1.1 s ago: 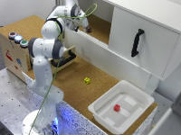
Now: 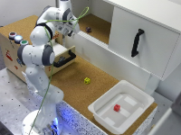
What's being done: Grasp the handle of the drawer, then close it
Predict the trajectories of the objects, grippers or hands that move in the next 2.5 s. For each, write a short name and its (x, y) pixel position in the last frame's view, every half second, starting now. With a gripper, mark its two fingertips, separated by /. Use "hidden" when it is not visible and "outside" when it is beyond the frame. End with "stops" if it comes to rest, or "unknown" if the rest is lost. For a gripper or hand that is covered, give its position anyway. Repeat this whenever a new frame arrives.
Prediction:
gripper: (73, 35)/(66, 31) (76, 43)/(68, 39) (77, 53)/(68, 48) (76, 59)/(67, 55) (76, 59)/(72, 57) (73, 61)/(73, 60)

